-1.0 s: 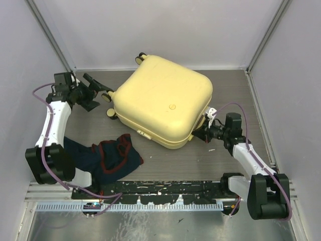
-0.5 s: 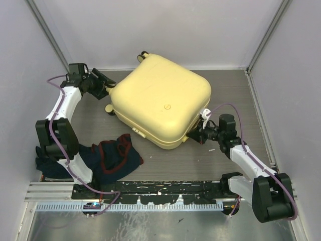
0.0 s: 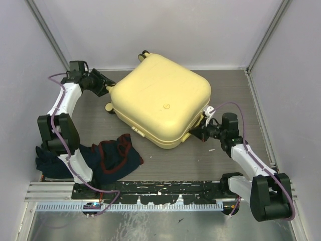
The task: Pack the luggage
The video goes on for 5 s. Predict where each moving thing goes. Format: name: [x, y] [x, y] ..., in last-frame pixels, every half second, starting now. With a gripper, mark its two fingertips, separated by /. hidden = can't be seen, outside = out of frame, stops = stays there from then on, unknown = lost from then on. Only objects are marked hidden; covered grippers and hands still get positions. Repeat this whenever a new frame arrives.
yellow hard-shell suitcase: [159, 101] [159, 100] [158, 99] [152, 96] [152, 96] [152, 96] [152, 96] [152, 96] [151, 95] stops
robot's left gripper: [109, 91]/[113, 83] [109, 90]/[114, 83] [107, 80]/[117, 73] [87, 60]/[105, 63] [154, 121]/[158, 141] [176, 137]/[177, 153] [172, 132]/[175, 146] [173, 130]/[175, 139] [168, 130]/[172, 143] [170, 130]/[172, 135] [160, 135]/[160, 136]
robot's right gripper: [190, 131]/[190, 130] [201, 119]/[201, 119] [190, 122]/[190, 122] [179, 124]/[179, 124] [180, 124]/[180, 124] [180, 123]/[180, 123] [180, 123]/[180, 123] [182, 122]/[182, 122] [181, 122]/[181, 122] [181, 122]/[181, 122] [194, 121]/[194, 120]

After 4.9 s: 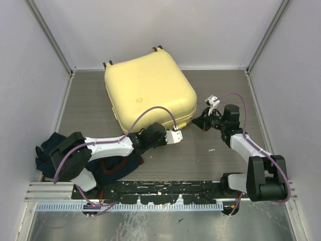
yellow hard-shell suitcase: [149, 94] [150, 96] [150, 96] [153, 100] [153, 101] [153, 102] [152, 102] [152, 103] [153, 103] [159, 103] [166, 103]
robot's left gripper: [161, 134]/[161, 135] [157, 137]/[159, 142] [162, 138]/[163, 140] [160, 145]/[160, 147] [159, 147]/[158, 149] [157, 140]/[156, 155] [151, 116]/[156, 138] [104, 84]/[121, 91] [92, 96]/[106, 95] [110, 96]/[124, 97] [107, 91]/[122, 92]
robot's right gripper: [193, 120]/[194, 120] [195, 124]/[195, 124] [196, 125]/[196, 125] [200, 124]/[200, 124] [198, 119]/[198, 119] [200, 118]/[204, 116] [203, 112]/[214, 105] [202, 101]/[214, 97] [201, 104]/[213, 100] [201, 108]/[213, 104] [214, 104]/[227, 103]

